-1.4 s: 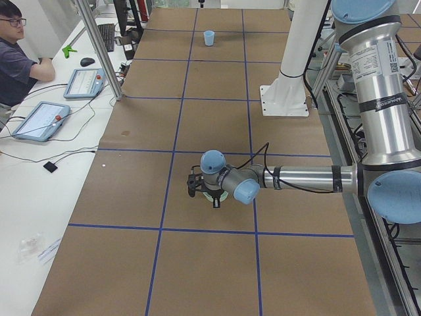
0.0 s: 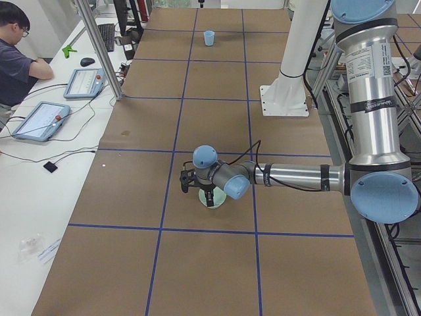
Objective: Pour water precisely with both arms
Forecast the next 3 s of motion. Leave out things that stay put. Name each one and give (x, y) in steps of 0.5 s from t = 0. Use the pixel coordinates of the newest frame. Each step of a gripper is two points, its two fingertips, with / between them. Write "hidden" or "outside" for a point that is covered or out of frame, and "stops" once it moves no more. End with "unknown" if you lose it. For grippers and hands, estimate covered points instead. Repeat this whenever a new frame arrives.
robot's left gripper: (210, 203)/(209, 187) (205, 195)/(204, 176) (186, 186)/(189, 168) (166, 200)/(174, 181) (170, 231)/(179, 208) (179, 235)/(186, 212) (180, 233)/(186, 210)
robot's right gripper: (203, 8)/(201, 3) (204, 8)/(202, 3) (205, 8)/(203, 3) (206, 8)/(205, 3) (209, 7)/(208, 3) stops

